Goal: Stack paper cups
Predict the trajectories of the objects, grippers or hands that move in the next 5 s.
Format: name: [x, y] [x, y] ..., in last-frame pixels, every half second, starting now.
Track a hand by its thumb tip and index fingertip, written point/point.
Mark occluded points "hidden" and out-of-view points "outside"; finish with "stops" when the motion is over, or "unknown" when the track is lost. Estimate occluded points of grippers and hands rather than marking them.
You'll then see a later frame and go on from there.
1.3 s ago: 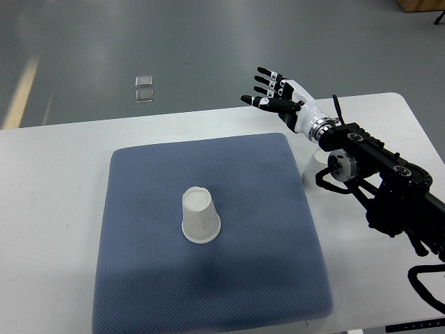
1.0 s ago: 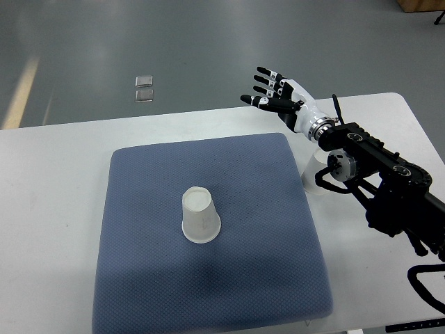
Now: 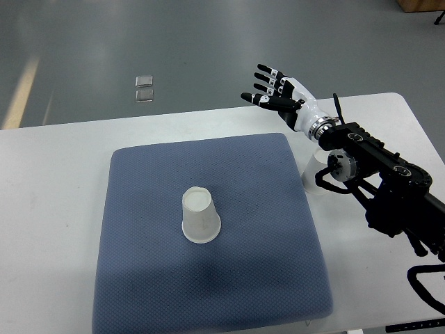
white paper cup: [320, 171] [320, 171] [320, 171] [320, 171] [320, 171] [320, 171] [320, 171] [320, 172] [296, 129] [262, 100] [211, 143]
five-fingered robot hand: [241, 95]/[258, 66] [250, 90]/[264, 59] [285, 133]/[276, 88] [306, 156]/[284, 110] [319, 170]/[292, 128] [330, 177]/[300, 138] [332, 176]/[307, 145] [327, 171]/[309, 152] [307, 126]/[287, 105] [278, 96]/[252, 72] [225, 137]/[194, 118]

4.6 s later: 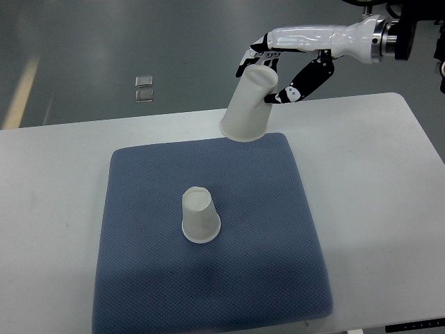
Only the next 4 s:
white paper cup: [248, 104] [202, 153] [194, 177] [194, 182] [193, 183] [195, 187] [195, 197] [199, 212] [199, 212]
five-fingered robot hand: [266, 99]/[237, 76] [216, 147]/[184, 129] [205, 171]/[173, 155] [203, 175]/[172, 161] [203, 178]/[171, 163] [204, 182]/[173, 167] [211, 192]/[164, 168] [214, 176]/[162, 134] [246, 89]/[244, 38]

